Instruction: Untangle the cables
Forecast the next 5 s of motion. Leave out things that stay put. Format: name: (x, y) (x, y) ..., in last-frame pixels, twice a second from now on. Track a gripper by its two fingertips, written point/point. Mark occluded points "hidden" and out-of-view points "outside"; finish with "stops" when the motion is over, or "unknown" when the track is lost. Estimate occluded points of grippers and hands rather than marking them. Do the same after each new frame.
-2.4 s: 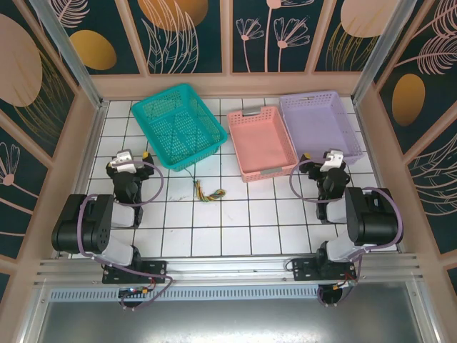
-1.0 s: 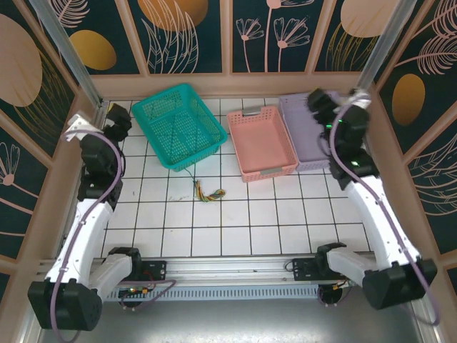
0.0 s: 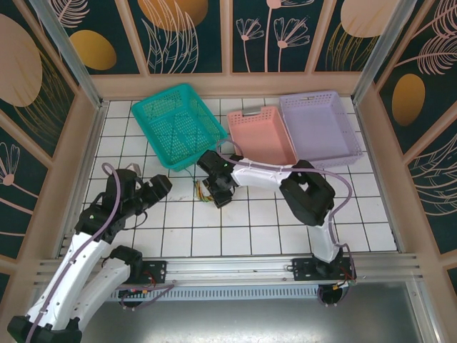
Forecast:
red cable: (207, 196) (200, 186) (187, 157) (189, 151) (200, 154) (210, 158) (216, 139) (211, 133) (211, 133) (216, 134) (220, 134)
yellow and green cable bundle: (206, 194) (199, 184) (186, 156) (189, 150) (199, 153) (210, 156) (215, 138) (210, 133) (211, 133) (216, 133) (220, 134)
robot's left gripper: (153, 194)/(168, 183) (162, 185)/(176, 173) (174, 167)/(181, 143) (185, 159)/(189, 141) (192, 142)/(192, 142) (198, 156)/(198, 156) (187, 145)/(192, 124) (201, 158)/(195, 129) (201, 149)/(198, 132) (197, 131)/(198, 129) (204, 135)/(206, 134)
robot's right gripper: (211, 189)/(218, 202) (214, 186)/(214, 187) (202, 151)/(202, 151) (201, 136)/(202, 136) (212, 131)/(213, 131) (220, 152)/(221, 155) (242, 131)/(242, 131) (221, 126)/(221, 127) (213, 130)/(213, 130) (220, 126)/(220, 127) (225, 122)/(232, 134)

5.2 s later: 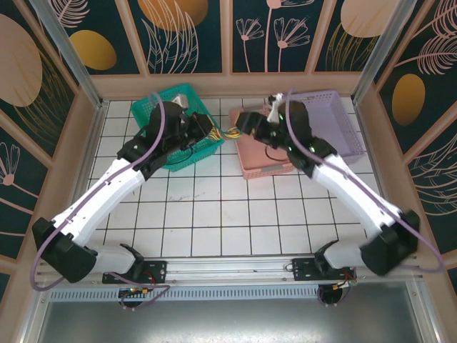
red cable: (221, 134) (221, 142) hidden (210, 136) (210, 129) (210, 119) (207, 124) (204, 130) (205, 127) (205, 126) (211, 127)
yellow and green cable bundle: (222, 134) (221, 142) hidden (210, 136) (210, 129) (210, 117) (207, 122) (204, 128) (206, 125) (206, 124) (211, 125)
robot's left gripper: (208, 123)/(209, 122) (209, 131)/(210, 130) (210, 128)/(211, 127) (214, 113)/(215, 113) (191, 94)/(201, 91) (190, 123)/(202, 110) (203, 121)/(205, 120) (205, 117)/(206, 116) (205, 111)/(206, 111) (206, 112)/(207, 112) (198, 113)/(207, 111)
robot's right gripper: (237, 119)/(249, 124) (221, 158)/(236, 135) (220, 142)/(221, 140) (212, 150)/(212, 148) (211, 146)/(212, 145) (210, 135)/(211, 135) (202, 146)/(204, 145) (201, 151)/(201, 152) (221, 129)/(227, 133) (202, 136)/(207, 138) (214, 141)/(215, 142)

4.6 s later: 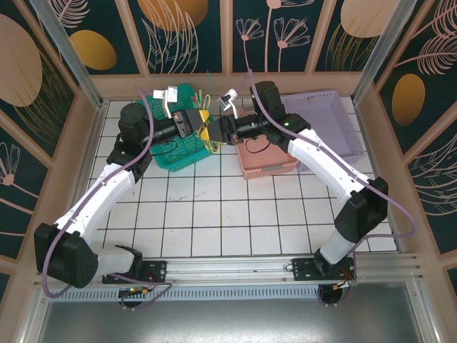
red cable: (205, 126) (213, 127) (218, 127) (220, 128) (221, 128) (221, 128) (221, 128) (220, 129) (218, 131) stops
yellow and green cable bundle: (206, 124) (213, 125) (219, 126) (220, 127) (222, 127) (222, 127) (222, 127) (220, 128) stops
robot's left gripper: (206, 113)/(207, 113) (196, 113)/(205, 111) (205, 134)/(212, 134) (212, 133)/(212, 133) (208, 136)/(208, 136) (201, 136)/(204, 135) (199, 131)/(209, 122) (211, 128)/(211, 128) stops
robot's right gripper: (202, 137)/(206, 139) (216, 140)/(216, 140) (217, 139)/(217, 139) (219, 139)/(219, 140) (223, 139)/(223, 139) (224, 136)/(225, 136) (220, 137)/(221, 137) (215, 142)/(216, 142) (214, 137)/(219, 140) (217, 108)/(224, 113) (212, 113)/(218, 117)

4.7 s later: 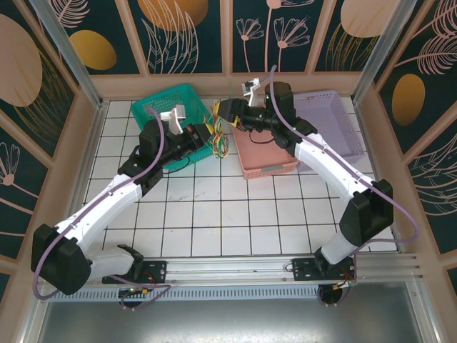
red cable: (219, 134) (220, 134) (221, 134) (221, 136) (226, 133) (227, 133) (224, 140) (224, 140) (215, 140) (208, 142) (231, 175)
yellow and green cable bundle: (218, 131) (220, 130) (221, 130) (223, 132) (231, 129) (228, 127) (221, 132) (223, 131) (229, 134) (232, 140) (248, 172)
robot's left gripper: (211, 128)/(211, 128) (212, 129)/(213, 129) (215, 128)/(215, 127) (201, 129)/(201, 129) (198, 140)/(200, 136) (201, 124)/(208, 111) (213, 128)/(216, 124) (208, 133)/(209, 133) (193, 146)/(193, 145) (190, 150)/(190, 149) (195, 177)/(197, 170)
robot's right gripper: (214, 110)/(221, 115) (213, 116)/(219, 121) (217, 118)/(220, 121) (225, 118)/(225, 118) (235, 120)/(235, 120) (227, 108)/(228, 108) (217, 118)/(217, 118) (224, 114)/(224, 114) (244, 117)/(244, 117) (248, 123)/(248, 123) (257, 163)/(257, 164)

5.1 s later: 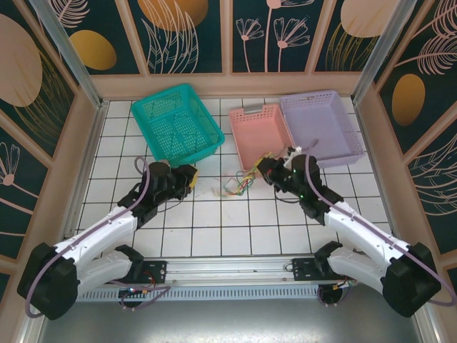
red cable: (234, 180) (233, 182) (237, 183) (241, 185) (243, 188) (244, 189) (244, 189) (244, 189) (244, 189) (219, 174) (213, 144)
yellow and green cable bundle: (250, 177) (249, 188) (256, 198) (262, 207) stops
robot's left gripper: (196, 176)/(197, 170) (193, 183)/(200, 173) (206, 170)/(214, 163) (206, 172)/(215, 165) (190, 164)/(200, 157) (194, 184)/(203, 179) (170, 180)/(178, 173) (160, 182)/(168, 174) (161, 182)/(169, 174) (165, 178)/(172, 171) (177, 163)/(188, 154)
robot's right gripper: (256, 163)/(256, 163) (257, 172)/(257, 172) (259, 175)/(259, 175) (275, 181)/(285, 189) (247, 185)/(257, 188) (246, 183)/(255, 187) (219, 190)/(230, 184) (222, 194)/(231, 185) (226, 189)/(229, 186) (210, 165)/(210, 165) (211, 113)/(211, 113)

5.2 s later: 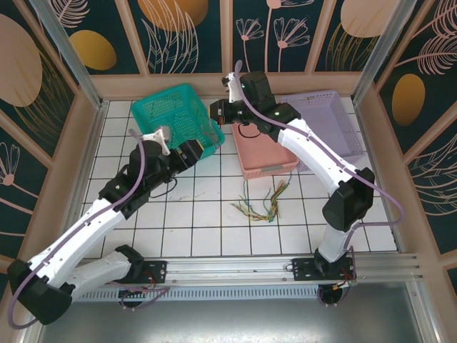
red cable: (212, 133) (212, 139) (212, 138) (214, 135) (212, 129) (173, 93) (186, 119) (180, 128) (176, 126) stops
robot's left gripper: (187, 152)/(199, 145) (191, 142)/(203, 136) (199, 139)/(202, 138) (183, 142)/(183, 142) (173, 142)/(173, 142) (151, 83)/(151, 83) (158, 94)/(158, 94) (158, 109)/(164, 106) (148, 100)/(164, 91) (205, 185)/(213, 182) (223, 201)/(236, 198)
robot's right gripper: (209, 111)/(209, 111) (206, 116)/(206, 116) (208, 118)/(208, 118) (255, 107)/(255, 107) (248, 114)/(248, 114) (256, 104)/(264, 108) (255, 109)/(264, 114) (255, 119)/(265, 124) (276, 155)/(284, 162) (266, 189)/(271, 195) (263, 193)/(267, 198)

